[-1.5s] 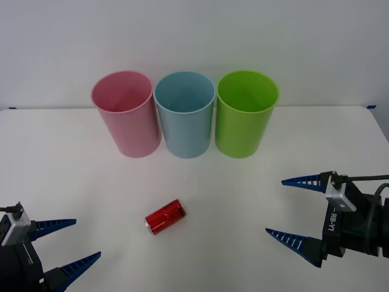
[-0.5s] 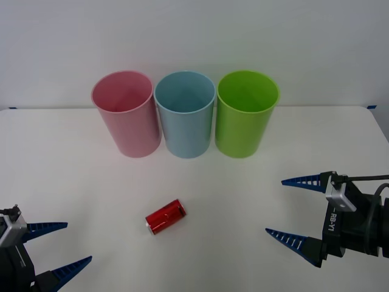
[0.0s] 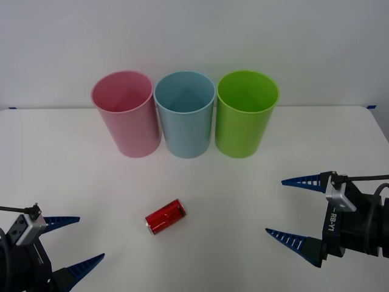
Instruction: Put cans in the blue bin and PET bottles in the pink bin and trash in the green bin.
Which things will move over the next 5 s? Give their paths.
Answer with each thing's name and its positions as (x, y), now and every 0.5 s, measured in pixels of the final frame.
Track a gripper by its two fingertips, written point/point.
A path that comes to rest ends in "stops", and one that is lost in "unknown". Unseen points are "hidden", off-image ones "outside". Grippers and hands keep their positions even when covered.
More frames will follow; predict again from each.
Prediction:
robot's left gripper: (100, 256)/(78, 222) (113, 261)/(91, 224) (114, 261)/(93, 223) (120, 259)/(100, 220) (111, 259)/(92, 217) (136, 250)/(117, 211) (144, 231)/(124, 197) (157, 239)/(136, 205) (165, 236)/(144, 205) (174, 231)/(152, 202) (176, 233)/(154, 205)

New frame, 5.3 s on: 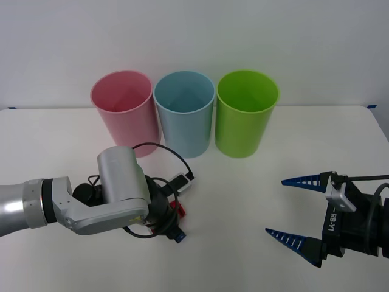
red soda can: (165, 217) (166, 215) (168, 213) (170, 210) (169, 207) (163, 205) (154, 203) (140, 191) (124, 175) (116, 140) (131, 102)
robot's left gripper: (181, 232)/(158, 205) (179, 232)/(157, 207) (173, 222)/(166, 214) (174, 214)/(173, 212) (173, 209)/(171, 207) (171, 206)/(169, 203) (162, 204)/(160, 202) (146, 196)/(145, 194) (133, 176)/(131, 174) (129, 137)/(127, 136) (146, 95)/(144, 94)

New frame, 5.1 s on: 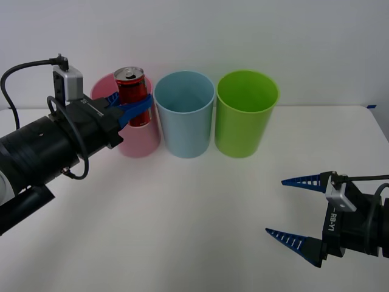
red soda can: (133, 97) (146, 63) (163, 54) (174, 63) (177, 69) hidden hidden hidden hidden hidden hidden
robot's left gripper: (147, 92)/(145, 91) (160, 57)/(157, 56) (174, 52)/(172, 51) (183, 61)/(181, 60) (186, 69)/(184, 68) (197, 69)/(174, 59) (200, 65)/(170, 53) (203, 35)/(170, 25) (157, 22)/(127, 13) (103, 64)/(74, 48) (75, 123)/(49, 103)

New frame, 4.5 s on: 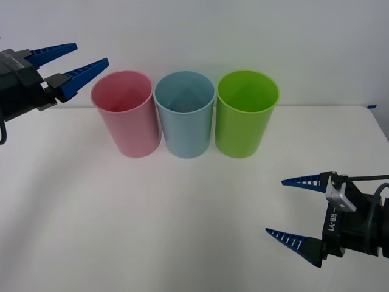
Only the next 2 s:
robot's left gripper: (106, 61)/(77, 45) (76, 119)/(50, 99) (69, 171)/(43, 151) (78, 205)/(51, 187) (86, 226)/(60, 205)

